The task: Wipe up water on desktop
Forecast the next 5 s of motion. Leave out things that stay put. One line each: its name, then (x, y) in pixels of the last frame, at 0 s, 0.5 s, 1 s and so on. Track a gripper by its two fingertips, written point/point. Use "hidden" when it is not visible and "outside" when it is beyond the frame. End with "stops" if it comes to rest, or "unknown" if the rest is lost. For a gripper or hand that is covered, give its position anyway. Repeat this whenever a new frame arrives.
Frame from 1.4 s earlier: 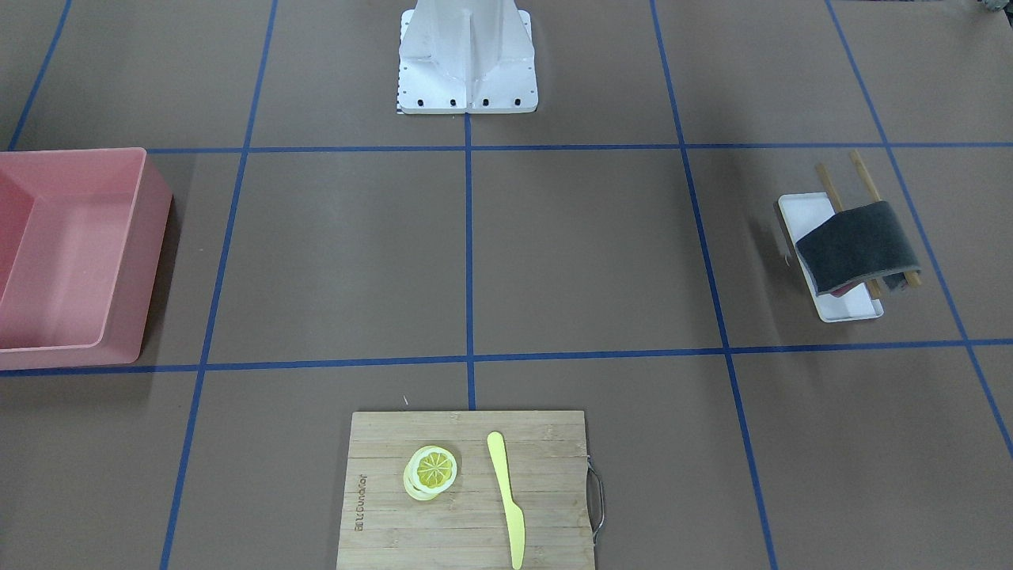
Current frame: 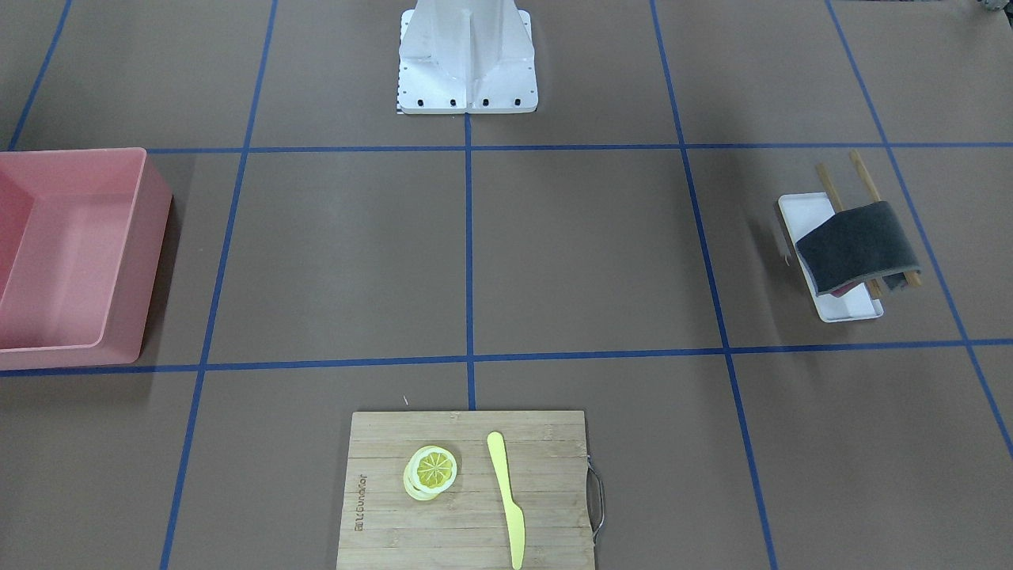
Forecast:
robot's left gripper: outside outside outside outside outside outside outside outside/(989, 176) (985, 191)/(965, 189) (942, 207)/(919, 204) (927, 214)/(904, 212)

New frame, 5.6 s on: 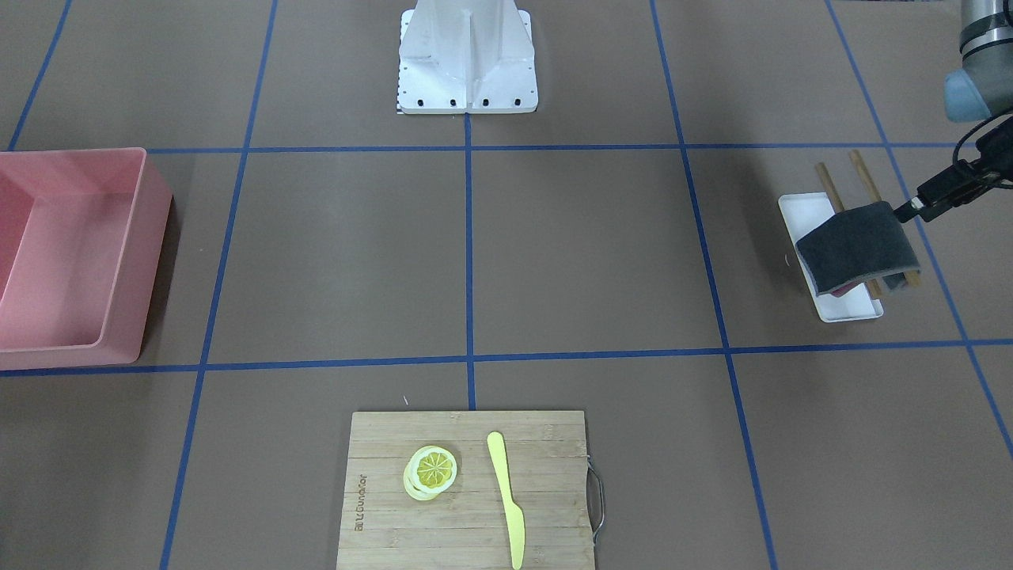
dark grey cloth: (858, 249) (858, 249) (858, 249) (856, 245) (877, 228) (890, 216) (861, 234) (832, 251) (724, 260) (603, 267) (527, 263)
robot's left gripper: (921, 219)/(898, 219) (909, 224)/(888, 225) (898, 230)/(888, 230) (892, 229)/(891, 229) (895, 214)/(894, 214) (944, 192)/(944, 192) (951, 198)/(951, 198) (898, 225)/(898, 226) (744, 260)/(743, 261) (608, 256)/(607, 257) (525, 241)/(524, 242)
robot's right gripper: outside (8, 238)/outside (14, 239)/outside (14, 240)/outside (16, 240)/outside (24, 240)/outside (46, 232)/outside (105, 220)/(36, 269) (248, 200)/(182, 253) (393, 173)/(337, 224) (462, 156)/(414, 203)

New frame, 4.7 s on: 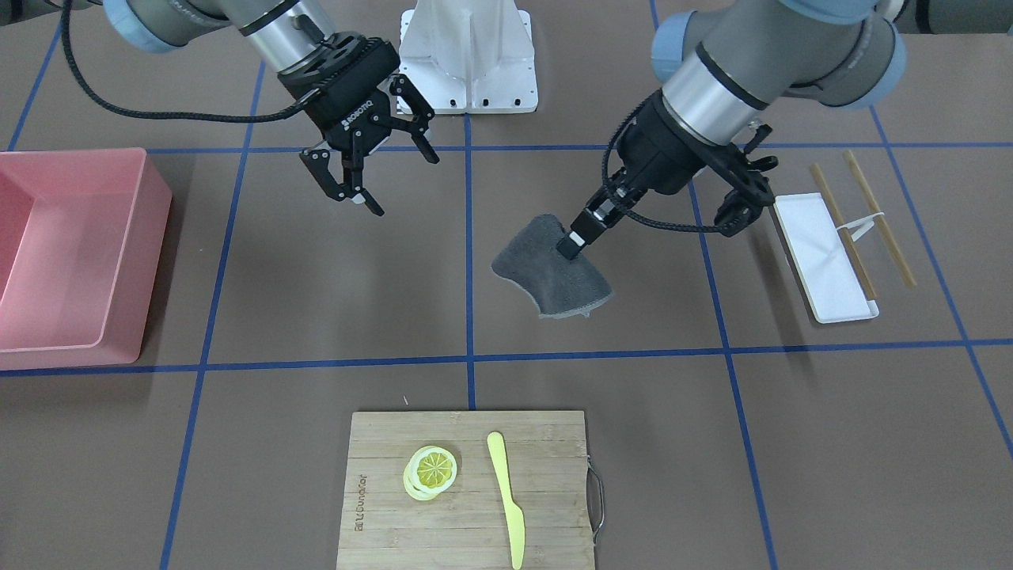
dark grey cloth: (551, 271) (509, 256) (486, 241) (477, 224) (468, 213) (460, 214) (453, 215) (392, 231) (332, 246) (287, 279) (248, 318)
robot's left gripper: (567, 250)/(566, 251) (509, 235)/(508, 236) (494, 215)/(492, 216) (482, 196)/(480, 197) (479, 191)/(478, 192) (481, 194)/(480, 194) (492, 188)/(474, 200) (538, 181)/(503, 205) (620, 207)/(581, 222) (751, 235)/(696, 231) (888, 241)/(824, 234)
robot's right gripper: (432, 165)/(381, 213) (469, 153)/(422, 200) (470, 161)/(430, 201) (469, 165)/(434, 200) (464, 175)/(444, 196) (456, 185)/(454, 186) (455, 185)/(454, 186) (442, 193)/(441, 194) (352, 211)/(350, 211) (267, 253)/(266, 254) (236, 281)/(235, 281)

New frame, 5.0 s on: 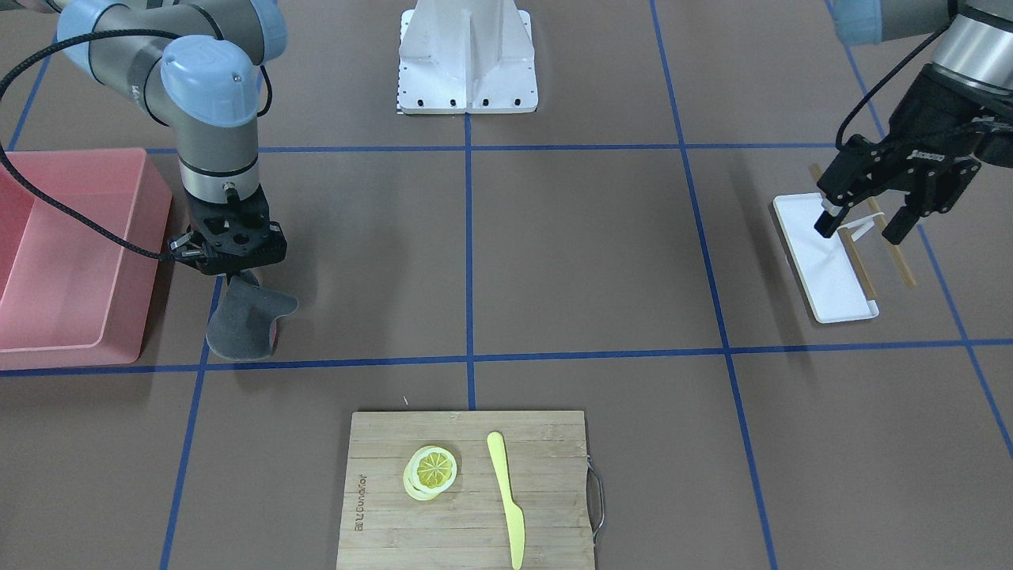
dark grey cloth: (248, 318) (282, 290) (325, 257) (392, 217) (459, 176) (429, 211) (399, 246) (354, 278) (302, 308) (293, 310) (342, 274)
robot's left gripper: (888, 241)/(824, 234) (927, 241)/(862, 233) (951, 251)/(885, 245) (965, 259)/(899, 254) (968, 268)/(902, 266) (966, 273)/(901, 270) (964, 273)/(898, 271) (964, 276)/(898, 274) (966, 278)/(900, 276) (969, 281)/(904, 280) (973, 282)/(908, 283)
robot's right gripper: (236, 281)/(235, 281) (266, 255)/(264, 256) (331, 211)/(330, 212) (406, 167)/(405, 168) (452, 140)/(451, 141) (422, 186)/(421, 187) (368, 241)/(367, 242) (307, 280)/(306, 280) (238, 314)/(237, 314) (261, 308)/(260, 308) (333, 264)/(332, 264)

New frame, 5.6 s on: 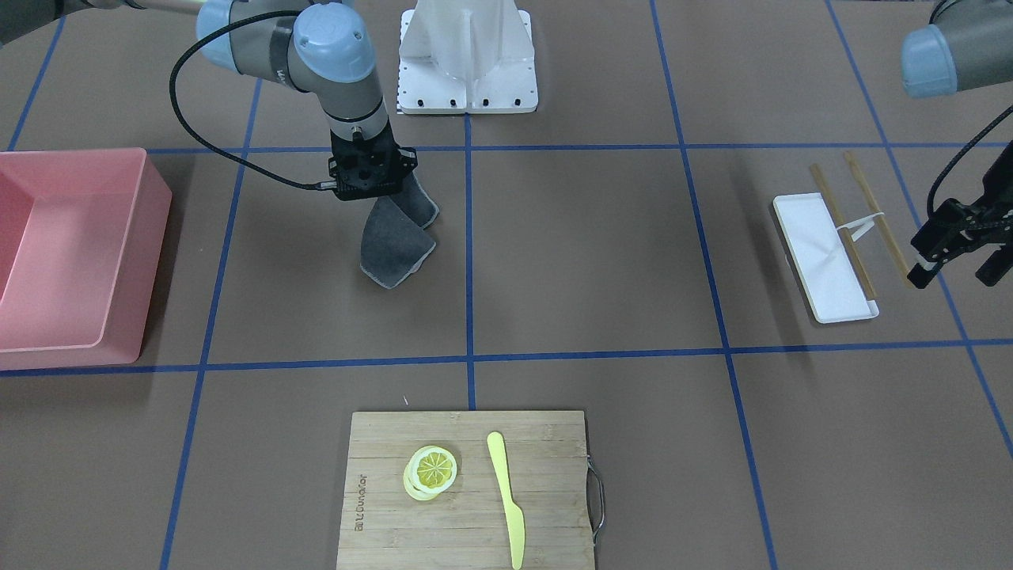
dark grey cloth: (397, 234) (338, 270) (231, 263) (117, 249) (3, 234) (40, 258) (66, 275) stops
robot's left gripper: (982, 282)/(917, 283) outside/(961, 274) outside outside outside outside outside outside outside outside outside
robot's right gripper: (384, 196)/(383, 196) (325, 229)/(324, 229) (207, 271)/(205, 271) outside outside outside outside outside outside outside outside

